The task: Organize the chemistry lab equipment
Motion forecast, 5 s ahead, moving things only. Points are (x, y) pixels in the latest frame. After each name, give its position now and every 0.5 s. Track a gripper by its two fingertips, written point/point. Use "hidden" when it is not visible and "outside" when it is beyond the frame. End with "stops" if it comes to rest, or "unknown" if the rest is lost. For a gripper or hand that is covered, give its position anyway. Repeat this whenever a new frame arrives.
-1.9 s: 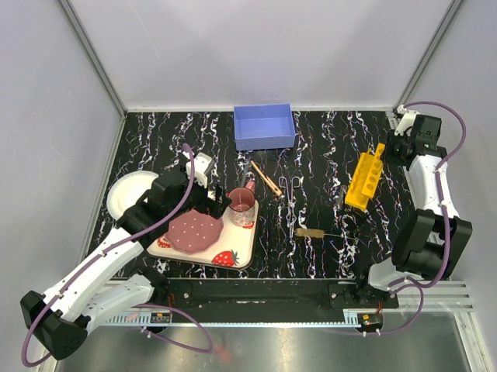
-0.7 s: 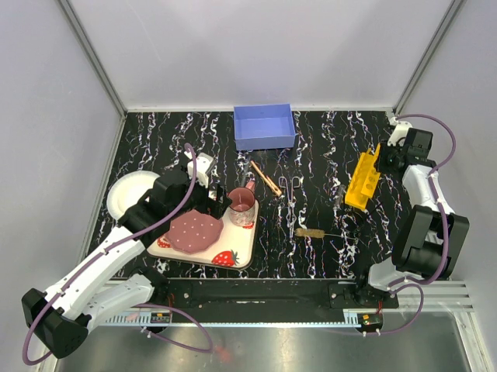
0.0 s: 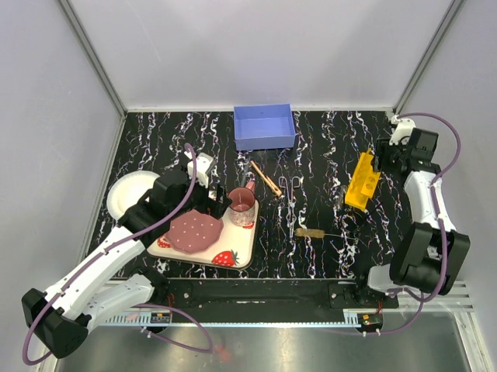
clear glass test tube: (340, 197) (340, 197) (340, 197) (340, 197) (340, 197) (340, 197) (338, 195) (325, 183) (309, 167) (298, 162) (297, 165)
robot's left gripper: (208, 187)/(231, 200) (214, 186)/(236, 198) (220, 188)/(241, 199) (218, 188)/(239, 199) (217, 190)/(238, 200) (215, 193)/(237, 203) (215, 193)/(236, 203) (230, 194)/(248, 202) (256, 189)/(269, 189) (284, 179)/(301, 177) (295, 178)/(303, 177)
robot's right gripper: (373, 163)/(389, 162) (372, 159)/(396, 157) (344, 162)/(363, 157) (319, 185)/(334, 181) (331, 191)/(345, 186) (334, 197)/(346, 193) (332, 199)/(340, 197) (324, 196)/(328, 195) (304, 162)/(307, 161) (294, 160)/(296, 161) (294, 163)/(295, 164)

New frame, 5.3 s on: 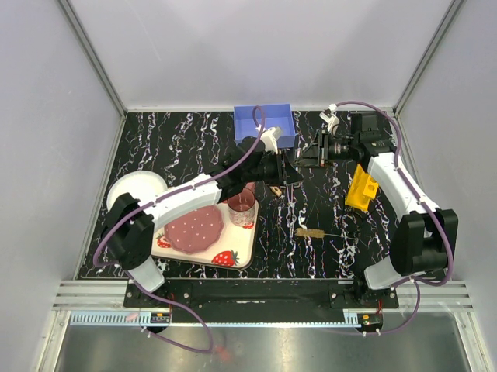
clear glass test tube: (296, 166) (289, 177) (286, 185) (286, 189) (309, 181) (332, 172) (371, 174) (377, 172) (376, 172) (373, 175) (372, 176)
robot's left gripper: (299, 178)/(301, 178) (288, 191)/(291, 192) (284, 199)/(287, 201) (285, 202)/(287, 204) (277, 199)/(289, 208) (219, 171)/(242, 182) (190, 186)/(216, 197) stops
robot's right gripper: (294, 164)/(296, 165) (292, 172)/(300, 170) (284, 185)/(290, 184) (283, 184)/(287, 184) (287, 185)/(288, 184) (333, 164)/(336, 163) (374, 165)/(380, 165) (381, 168)/(387, 168) (379, 166)/(385, 166) (375, 172)/(381, 173) (373, 176)/(378, 176)

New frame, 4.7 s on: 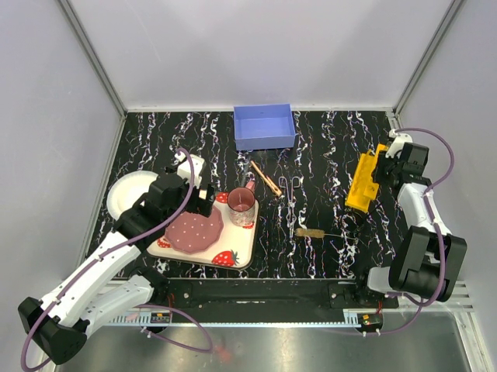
robot's left gripper: (188, 185)/(214, 196) (188, 186)/(214, 197) (188, 186)/(214, 197) (187, 186)/(213, 196) (185, 185)/(211, 193) (205, 174)/(228, 176) (220, 182)/(242, 183) (206, 185)/(229, 187) (208, 177)/(233, 179) (213, 151)/(234, 152) (225, 169)/(238, 171)
robot's right gripper: (374, 174)/(380, 174) (372, 174)/(379, 175) (371, 175)/(380, 176) (373, 177)/(384, 177) (352, 169)/(373, 164) (339, 173)/(353, 161) (306, 221)/(310, 197) (312, 231)/(315, 208) (296, 216)/(302, 195) stops

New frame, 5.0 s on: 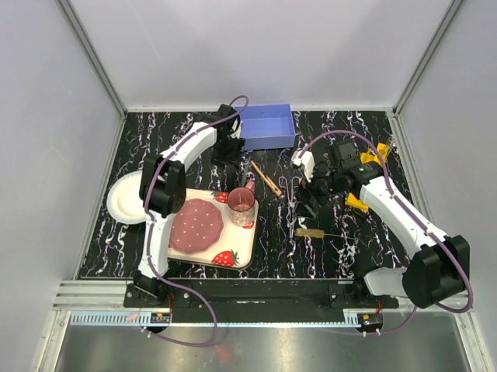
clear glass test tube: (245, 174) (245, 174) (245, 174) (242, 173) (223, 164) (225, 155) (253, 160) (268, 170) (286, 169) (308, 164) (338, 162)
robot's left gripper: (225, 169)/(238, 171) (232, 171)/(247, 172) (235, 172)/(247, 175) (239, 172)/(241, 173) (223, 167)/(225, 167) (225, 154)/(227, 155) (256, 163)/(257, 164) (270, 170)/(272, 171) (272, 173)/(274, 174) (259, 170)/(278, 178) (207, 168)/(230, 173)
robot's right gripper: (294, 213)/(303, 194) (294, 214)/(302, 194) (294, 214)/(302, 195) (296, 210)/(305, 193) (296, 197)/(305, 178) (286, 175)/(294, 158) (274, 154)/(282, 151) (270, 155)/(277, 155) (271, 156)/(273, 156) (281, 156)/(282, 155) (347, 144)/(350, 143)

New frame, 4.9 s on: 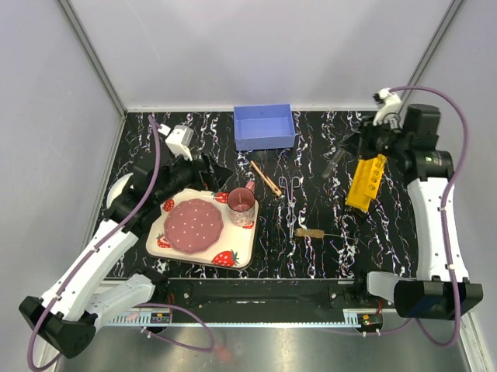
clear glass test tube: (335, 160) (363, 169) (381, 171) (379, 173) (374, 180) (372, 181) (372, 181) hidden hidden (372, 181) (372, 181)
robot's left gripper: (210, 166)/(233, 171) (198, 177)/(222, 183) (198, 179)/(221, 185) (198, 179)/(221, 185) (198, 180)/(222, 186) (199, 180)/(222, 185) (200, 181)/(222, 185) (206, 183)/(227, 187) (209, 186)/(229, 188) (213, 189)/(232, 190) (218, 192)/(235, 193)
robot's right gripper: (339, 144)/(343, 143) (374, 157)/(378, 157) (385, 160)/(390, 160) (382, 163)/(386, 163) (376, 174)/(380, 174) (370, 178)/(382, 178) (366, 166)/(393, 158) (328, 196)/(339, 176) (310, 238)/(314, 217) (315, 239)/(318, 224) (316, 232)/(317, 231)

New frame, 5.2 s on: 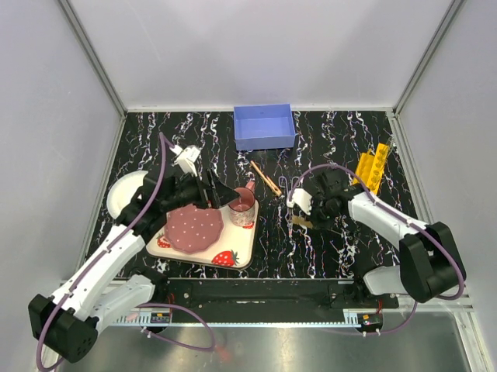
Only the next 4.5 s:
test tube brush with wire handle: (312, 226) (294, 189) (280, 175) (279, 170) (275, 163) (242, 128) (252, 121) hidden hidden (264, 126)
robot's left gripper: (223, 193)/(239, 194) (246, 192)/(259, 191) (270, 191)/(286, 186) (285, 192)/(290, 190) (283, 187)/(283, 187) (251, 145)/(251, 145) (265, 130)/(265, 130) (268, 123)/(269, 120) (270, 125)/(274, 111) (229, 119)/(243, 104)
robot's right gripper: (315, 226)/(315, 225) (298, 193)/(298, 193) (279, 179)/(279, 179) (280, 175)/(280, 175) (282, 171)/(288, 174) (313, 175)/(325, 164) (320, 176)/(333, 166) (324, 174)/(337, 165) (325, 175)/(338, 166) (314, 176)/(328, 162)

